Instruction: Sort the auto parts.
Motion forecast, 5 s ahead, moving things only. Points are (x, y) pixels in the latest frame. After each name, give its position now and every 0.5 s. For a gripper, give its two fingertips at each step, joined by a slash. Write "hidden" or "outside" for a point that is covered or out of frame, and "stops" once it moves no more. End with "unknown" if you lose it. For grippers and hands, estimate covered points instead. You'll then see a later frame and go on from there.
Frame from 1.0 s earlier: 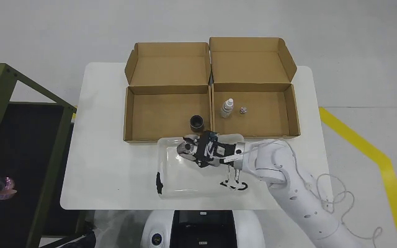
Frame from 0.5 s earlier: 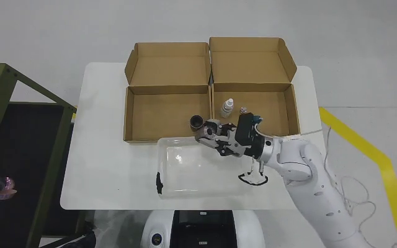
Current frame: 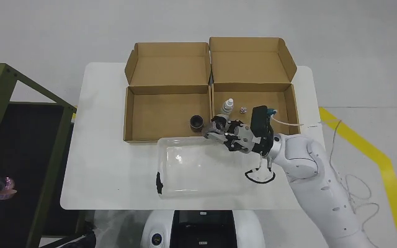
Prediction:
silver cylindrical metal part: (215, 126) (208, 126) (200, 126) (192, 123) (181, 118) hidden hidden hidden hidden hidden hidden
robot's right gripper: (208, 133)/(211, 122) (208, 132)/(211, 122) (194, 135)/(199, 124) (184, 128)/(189, 117) (172, 123)/(177, 113) (173, 120)/(178, 111) (174, 120)/(179, 111) (174, 120)/(178, 111) (174, 122)/(179, 110) (170, 122)/(176, 108) (168, 121)/(176, 105)

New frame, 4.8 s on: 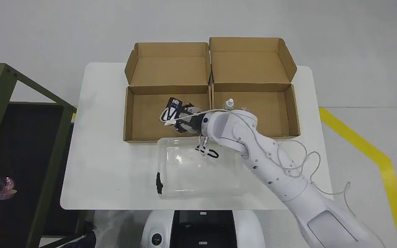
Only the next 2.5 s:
robot's right gripper: (166, 122)/(173, 106) (179, 123)/(190, 101) (210, 136)/(237, 97) (251, 138)/(284, 108) (272, 148)/(307, 124) (276, 154)/(311, 131)

